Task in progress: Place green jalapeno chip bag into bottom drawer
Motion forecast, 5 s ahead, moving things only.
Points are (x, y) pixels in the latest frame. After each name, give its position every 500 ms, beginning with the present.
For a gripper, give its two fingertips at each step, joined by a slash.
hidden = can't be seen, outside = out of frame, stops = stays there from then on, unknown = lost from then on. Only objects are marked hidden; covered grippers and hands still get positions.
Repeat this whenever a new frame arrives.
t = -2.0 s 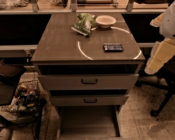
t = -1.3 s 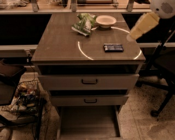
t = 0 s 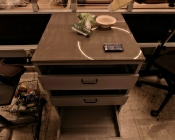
green jalapeno chip bag: (84, 24) (84, 24) (84, 24) (84, 24) (84, 24) (84, 24) (84, 24) (84, 24) (80, 25) stops
robot gripper: (110, 10)/(122, 1) (99, 12)/(110, 5) (89, 14)/(99, 10) (82, 14)/(95, 11) (76, 14)/(90, 12) (72, 15)/(88, 14) (71, 18)/(89, 18) (69, 21)/(91, 21) (74, 22)/(84, 23) (75, 22)/(82, 22) (75, 22)/(81, 22)

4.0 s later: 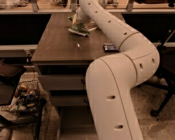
green jalapeno chip bag: (80, 25) (79, 25) (78, 25) (78, 24) (81, 19) (87, 14) (95, 15) (103, 19) (107, 28) (110, 34) (113, 49)
robot gripper: (74, 22)/(84, 23) (75, 22)/(82, 22) (75, 22)/(81, 22) (75, 21)/(80, 21) (78, 16)/(82, 15) (82, 11)/(86, 9) (91, 12)/(94, 10) (99, 17)/(102, 15) (104, 26)/(107, 24) (107, 33)/(109, 31) (110, 48)/(112, 46)

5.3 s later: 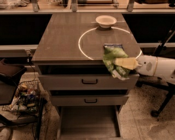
green jalapeno chip bag: (116, 62) (126, 92) (129, 103) (117, 114) (99, 135) (92, 139) (91, 137) (90, 131) (91, 125) (92, 124) (93, 124)
robot gripper: (114, 62)/(116, 60) (125, 92)/(127, 89) (128, 103)/(130, 100) (116, 115)/(118, 111) (98, 136)/(100, 132) (92, 139)/(93, 136) (91, 138)/(92, 135) (88, 130)/(90, 128) (89, 123)/(90, 122) (90, 122)/(91, 121) (90, 122)/(91, 121)

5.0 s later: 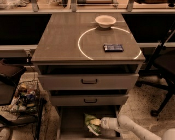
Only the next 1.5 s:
green jalapeno chip bag: (93, 124) (92, 124) (92, 126) (91, 127)
robot gripper: (90, 122)/(91, 121) (89, 122)/(91, 120) (88, 121)/(90, 120) (87, 121)/(89, 121)

